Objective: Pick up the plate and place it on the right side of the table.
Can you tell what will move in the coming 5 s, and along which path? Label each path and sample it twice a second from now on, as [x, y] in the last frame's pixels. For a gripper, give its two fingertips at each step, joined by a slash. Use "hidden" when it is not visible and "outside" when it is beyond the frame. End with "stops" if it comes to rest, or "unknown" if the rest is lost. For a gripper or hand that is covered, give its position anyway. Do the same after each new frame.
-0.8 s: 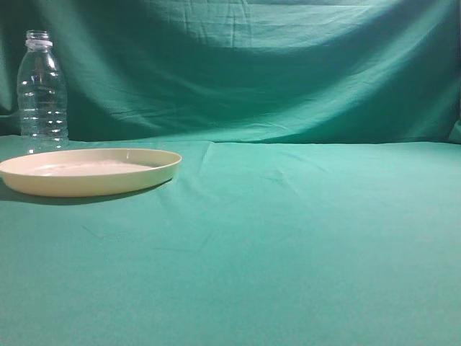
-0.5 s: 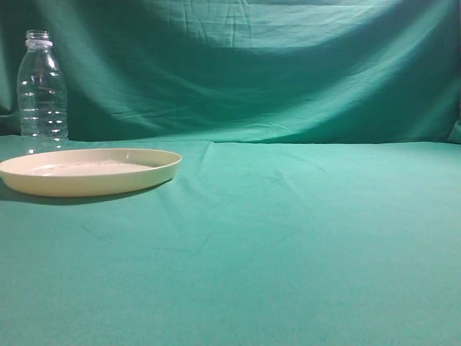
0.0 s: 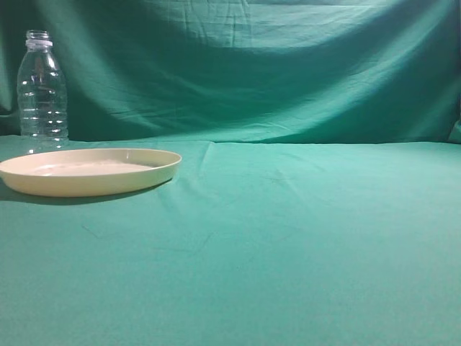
cream round plate: [89, 172] [89, 172] [89, 172] [89, 172] [91, 171] [96, 171] [101, 171] [175, 94] [356, 76] [401, 135] [424, 180]
black robot gripper: outside outside outside outside [213, 96]/[224, 96] [198, 127]/[208, 126] [182, 159]/[192, 155] [236, 63]/[245, 59] [408, 42]/[418, 39] outside outside

